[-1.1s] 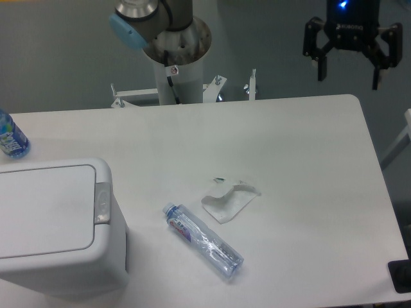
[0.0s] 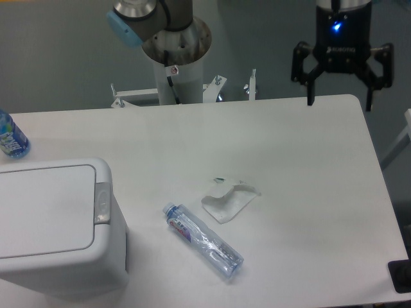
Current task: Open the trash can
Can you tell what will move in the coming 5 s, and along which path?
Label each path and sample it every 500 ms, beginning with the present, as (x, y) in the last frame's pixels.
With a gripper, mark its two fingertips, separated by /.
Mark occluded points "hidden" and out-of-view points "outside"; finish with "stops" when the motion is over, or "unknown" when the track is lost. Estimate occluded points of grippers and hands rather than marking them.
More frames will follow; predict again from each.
gripper: (367, 108)/(313, 104) (343, 129)/(285, 131) (266, 163)/(213, 170) (212, 187)/(159, 191) (192, 193)/(141, 198) (170, 198)/(119, 200) (164, 203)/(112, 205) (162, 205)/(111, 206) (159, 206)/(108, 208) stops

